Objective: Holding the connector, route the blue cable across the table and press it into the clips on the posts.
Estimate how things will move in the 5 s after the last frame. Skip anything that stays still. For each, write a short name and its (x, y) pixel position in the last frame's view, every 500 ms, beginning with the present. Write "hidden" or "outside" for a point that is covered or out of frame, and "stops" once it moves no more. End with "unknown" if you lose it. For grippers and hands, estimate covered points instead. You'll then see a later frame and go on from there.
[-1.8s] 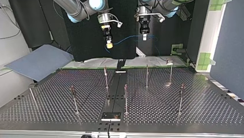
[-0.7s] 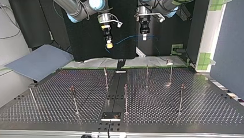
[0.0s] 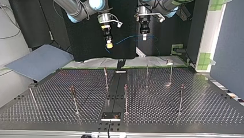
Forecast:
blue cable: (136, 36) (136, 36) (136, 36) (136, 36) (136, 36) (136, 36) (136, 36) (136, 36) (139, 35) (140, 33) (142, 35)
robot's left gripper: (144, 39) (144, 39) (144, 39) (144, 39) (144, 39) (144, 39) (144, 39) (144, 39) (146, 38) (148, 35) (147, 38)
robot's right gripper: (110, 46) (110, 46) (110, 46) (110, 46) (110, 46) (110, 46) (110, 45) (110, 45) (115, 42) (116, 35) (121, 39)

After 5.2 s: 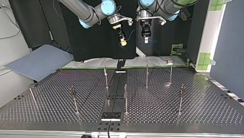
blue cable: (143, 37) (144, 44) (146, 47) (151, 49) (156, 50) (159, 53) (159, 58) (158, 57) (158, 59) (164, 66) (170, 73)
robot's left gripper: (146, 42) (146, 52) (153, 54) (162, 59) (174, 57) (180, 60) (179, 65) (171, 64) (168, 65) (182, 72) (196, 84)
robot's right gripper: (123, 42) (125, 48) (127, 54) (132, 59) (136, 64) (140, 70) (143, 77) (144, 78) (145, 79) (145, 81) (148, 81)

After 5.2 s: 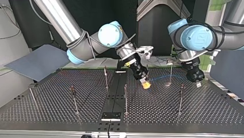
blue cable: (171, 75) (171, 75) (172, 78) (172, 81) (173, 84) (173, 85) (172, 85) (171, 84) (171, 83) (170, 82) (170, 81)
robot's left gripper: (199, 86) (194, 89) (197, 91) (198, 95) (204, 99) (206, 102) (200, 102) (197, 98) (196, 95) (195, 89) (194, 83)
robot's right gripper: (147, 82) (148, 84) (148, 87) (147, 88) (143, 90) (140, 92) (140, 92) (141, 91) stops

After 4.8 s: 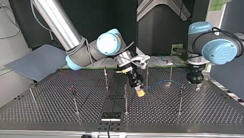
blue cable: (170, 81) (170, 81) (170, 82) (170, 82) (170, 82) (170, 82) (170, 83) (170, 84) (169, 79) (167, 74) (164, 67)
robot's left gripper: (194, 86) (194, 82) (188, 82) (177, 81) (171, 80) (172, 88) (171, 90) (175, 90) (174, 87) (170, 78) (163, 69)
robot's right gripper: (142, 90) (141, 90) (140, 91) (140, 91) (140, 91) (140, 91) (140, 91) (140, 91) (139, 87) (137, 80) (133, 73)

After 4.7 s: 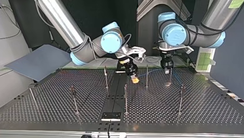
blue cable: (165, 69) (163, 66) (162, 63) (161, 63) (161, 66) (160, 68) (160, 70) (160, 73) (160, 73) (160, 73) (160, 70)
robot's left gripper: (167, 72) (161, 67) (157, 63) (155, 62) (154, 67) (155, 71) (157, 76) (161, 80) (161, 81) (161, 80) (160, 75)
robot's right gripper: (136, 77) (131, 71) (126, 65) (126, 63) (126, 67) (126, 68) (124, 69) (122, 72) (120, 73) stops

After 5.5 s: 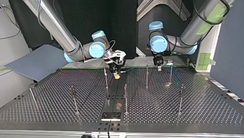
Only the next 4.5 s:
robot's left gripper: (158, 68) (156, 63) (145, 59) (132, 60) (131, 60) (132, 61) (132, 65) (134, 70) (134, 74) (137, 75)

